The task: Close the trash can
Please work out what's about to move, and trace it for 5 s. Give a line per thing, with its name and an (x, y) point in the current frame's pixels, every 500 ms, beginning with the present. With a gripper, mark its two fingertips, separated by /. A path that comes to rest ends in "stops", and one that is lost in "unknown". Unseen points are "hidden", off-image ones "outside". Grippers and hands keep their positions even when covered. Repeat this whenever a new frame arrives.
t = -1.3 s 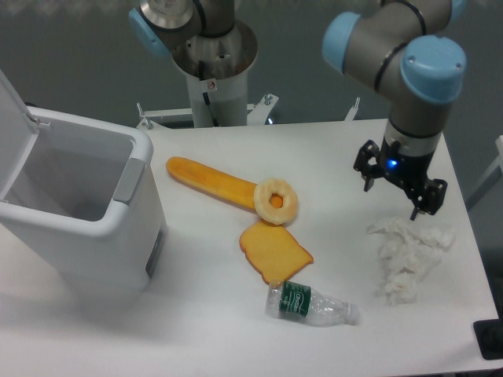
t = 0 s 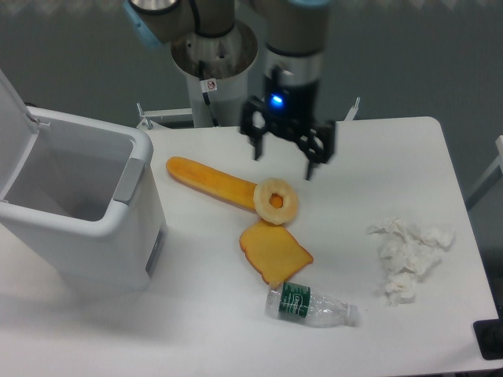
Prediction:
white trash can lid: (11, 135) (11, 135) (11, 135) (11, 135) (11, 135) (12, 133) (14, 130) (27, 141) (47, 156) (57, 163) (61, 167)
gripper: (310, 179)/(262, 161) (189, 142)/(144, 122) (87, 115)/(44, 89) (42, 95)/outside (28, 105)/outside (34, 96)/outside (69, 106)/(14, 80) (100, 119)/(43, 96) (139, 156)/(82, 138) (165, 185)/(110, 170) (171, 195)/(117, 181)

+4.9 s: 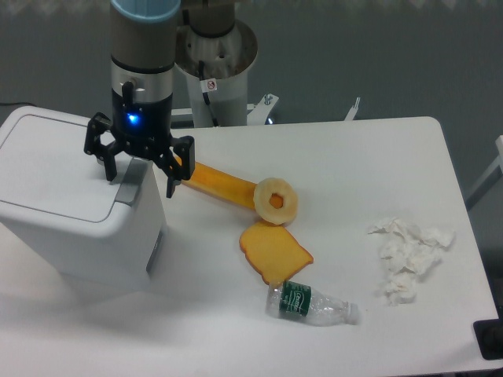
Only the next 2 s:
gripper: (170, 195)/(116, 181) (169, 188)/(112, 174) (263, 189)/(205, 184) (380, 207)/(329, 203) (428, 205)/(382, 191)

